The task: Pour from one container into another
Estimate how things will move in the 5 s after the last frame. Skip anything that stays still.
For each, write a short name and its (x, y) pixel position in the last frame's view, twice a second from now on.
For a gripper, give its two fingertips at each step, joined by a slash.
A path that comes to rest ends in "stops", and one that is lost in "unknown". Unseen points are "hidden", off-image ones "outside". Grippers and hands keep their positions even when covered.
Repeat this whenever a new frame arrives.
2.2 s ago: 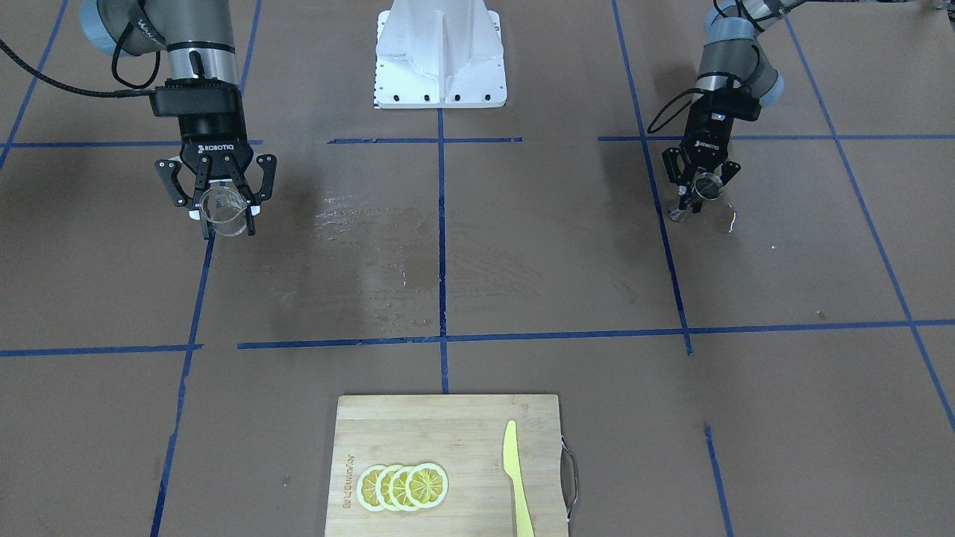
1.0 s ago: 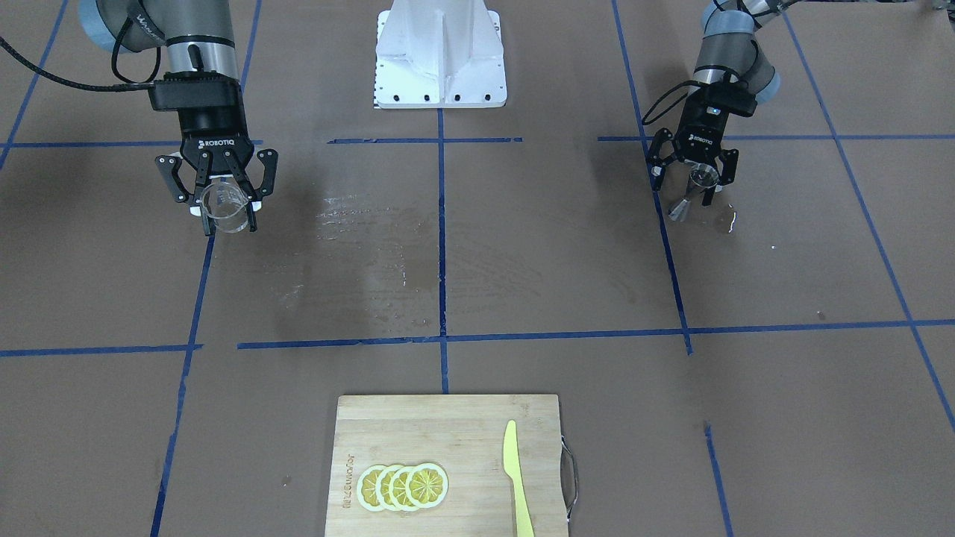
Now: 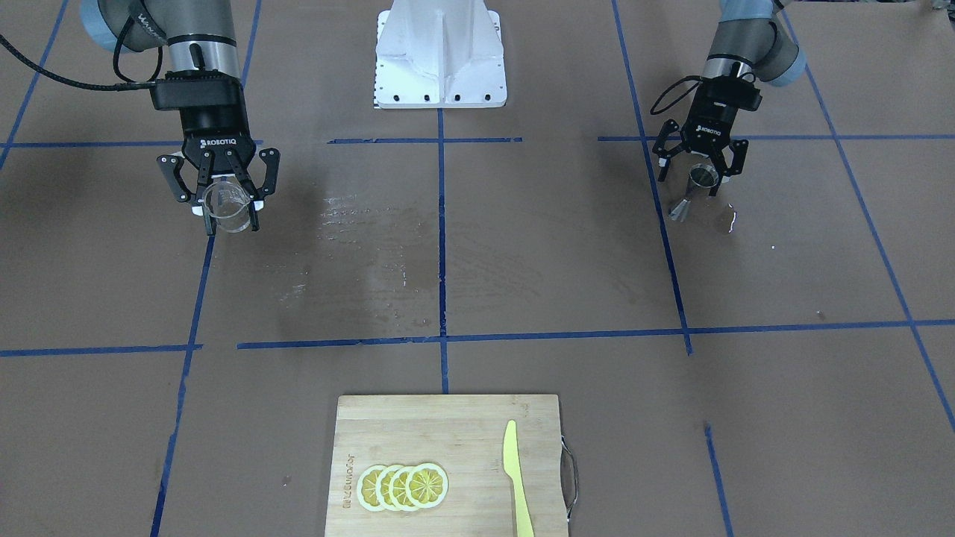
clear glass cup: (228, 206) (228, 206) (234, 203) (240, 200) (247, 196) (257, 187) (240, 197) (214, 213) (187, 230) (182, 232) (180, 233)
robot's left gripper: (709, 196)/(662, 183) (696, 188)/(650, 175) (720, 185)/(673, 173) (773, 191)/(723, 179) (844, 201)/(789, 191) (899, 207)/(846, 198) (919, 215)/(865, 206) stops
robot's right gripper: (260, 225)/(221, 231) (260, 225)/(221, 231) (261, 225)/(222, 230) (262, 223)/(223, 229) (277, 214)/(241, 220) (287, 203)/(254, 207) (273, 229)/(244, 234) (245, 245)/(216, 249) (211, 254)/(182, 258) (204, 256)/(176, 261) (216, 247)/(167, 255)

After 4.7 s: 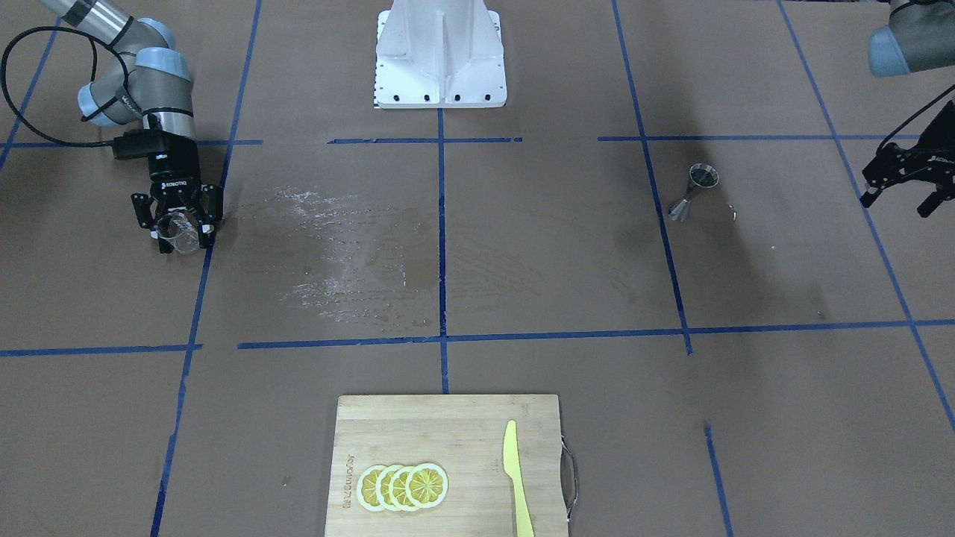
robot's left gripper: (919, 214)/(866, 205) (919, 214)/(866, 204) (919, 214)/(866, 205) (919, 215)/(866, 205) (954, 214)/(897, 203) outside/(942, 198) outside outside outside outside/(941, 152) outside/(939, 138)
robot's right gripper: (208, 253)/(173, 259) (219, 243)/(166, 252) (196, 225)/(142, 236) (171, 194)/(113, 209) (97, 211)/(33, 227) outside outside outside outside stops

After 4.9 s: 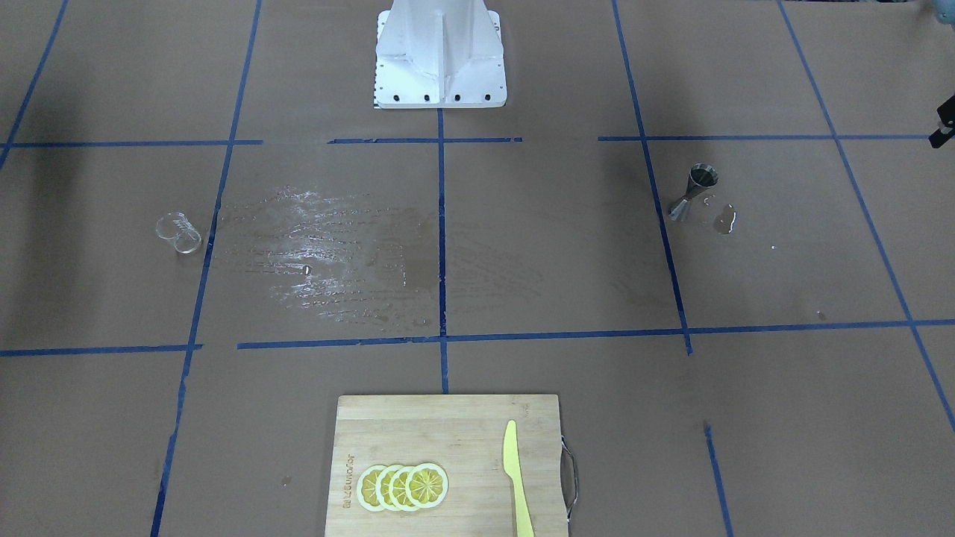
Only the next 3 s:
robot's left gripper: outside/(935, 144) outside outside outside outside stops

